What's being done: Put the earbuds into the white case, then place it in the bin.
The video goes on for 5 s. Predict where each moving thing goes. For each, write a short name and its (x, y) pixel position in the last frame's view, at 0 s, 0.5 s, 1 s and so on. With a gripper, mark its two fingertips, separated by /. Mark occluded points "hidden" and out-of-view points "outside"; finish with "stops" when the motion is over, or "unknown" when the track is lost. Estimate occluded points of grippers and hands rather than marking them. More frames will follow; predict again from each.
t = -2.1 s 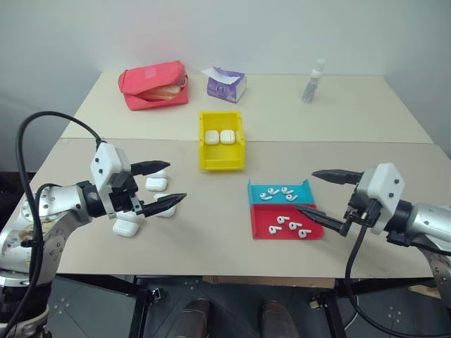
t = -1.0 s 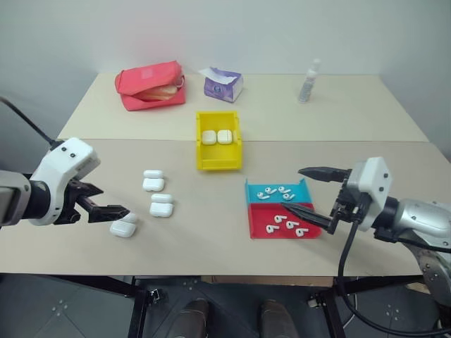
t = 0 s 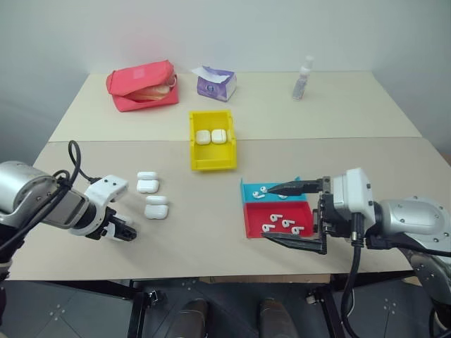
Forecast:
white earbud charging case: (119, 227) (119, 227) (117, 207) (145, 184) (196, 166) (236, 154) (237, 163) stops
white earbud: (297, 230) (297, 230) (297, 230) (297, 230) (297, 230) (297, 230) (297, 230) (297, 230) (297, 230) (297, 230) (296, 215)
left gripper: (116, 214)/(136, 235) (117, 217)/(135, 235) (113, 202)/(133, 215) (143, 178)/(161, 195) (199, 158)/(210, 183) (243, 143)/(250, 176) (245, 152)/(252, 185) stops
right gripper: (266, 191)/(261, 234) (266, 192)/(261, 235) (268, 196)/(263, 238) (274, 197)/(270, 236) (283, 196)/(280, 229) (292, 197)/(288, 224) (300, 210)/(291, 228) (304, 220)/(296, 239) (301, 224)/(296, 241) (298, 227)/(295, 241) (296, 213)/(293, 224)

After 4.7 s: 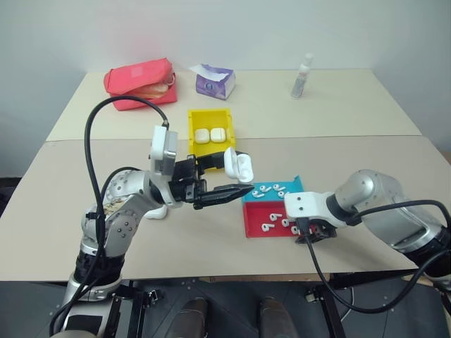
white earbud charging case: (239, 165) (240, 163) (240, 160) (247, 158) (252, 158) (253, 157) (252, 157) (249, 155) (241, 153) (237, 154) (235, 155)
white earbud: (297, 230) (296, 205) (295, 180) (281, 136) (263, 131) (258, 141) (257, 145) (254, 149) (245, 147) (241, 147) (238, 147)
left gripper: (247, 155)/(254, 187) (248, 152)/(255, 185) (249, 150)/(255, 183) (257, 149)/(261, 182) (262, 149)/(266, 180) (263, 149)/(268, 180) (260, 148)/(266, 179) (256, 146)/(264, 177) (248, 143)/(256, 175) (243, 144)/(253, 175) (242, 144)/(252, 175)
right gripper: (297, 228)/(295, 241) (294, 203)/(292, 213) (292, 177)/(289, 186) (279, 132)/(274, 139) (262, 127)/(256, 135) (258, 137)/(252, 146) (270, 132)/(260, 147) (288, 123)/(273, 149) (293, 136)/(284, 158) (281, 161)/(281, 178) (274, 175)/(276, 190)

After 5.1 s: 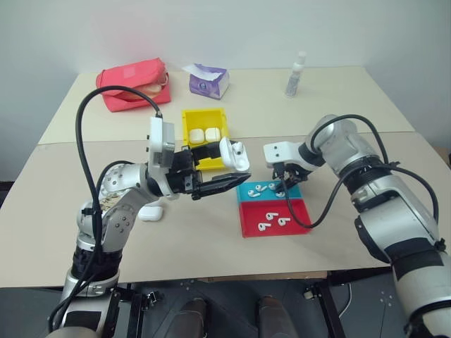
white earbud charging case: (235, 155) (235, 154) (234, 154) (237, 150) (243, 146) (248, 146) (248, 146) (247, 144) (252, 154) (256, 159) (238, 136)
white earbud: (238, 147) (238, 147) (237, 146) (241, 143) (246, 139) (251, 139) (252, 139) (251, 139) (255, 147) hidden hidden
white earbud: (274, 187) (274, 187) (274, 187) (290, 139) (293, 108) (263, 134) (254, 145) (254, 150) (258, 158) hidden hidden
left gripper: (242, 144)/(252, 175) (241, 144)/(252, 175) (240, 143)/(250, 174) (243, 139)/(253, 170) (249, 136)/(257, 166) (255, 137)/(263, 167) (256, 137)/(264, 167) (254, 137)/(260, 165) (256, 145)/(265, 172) (258, 148)/(268, 173) (235, 127)/(251, 147)
right gripper: (273, 177)/(275, 191) (271, 180)/(272, 191) (272, 184)/(273, 190) (289, 134)/(287, 142) (294, 103)/(289, 110) (264, 130)/(258, 138) (256, 140)/(249, 149) (259, 143)/(250, 161) (266, 118)/(264, 122) (249, 141)/(247, 145) (260, 145)/(259, 148)

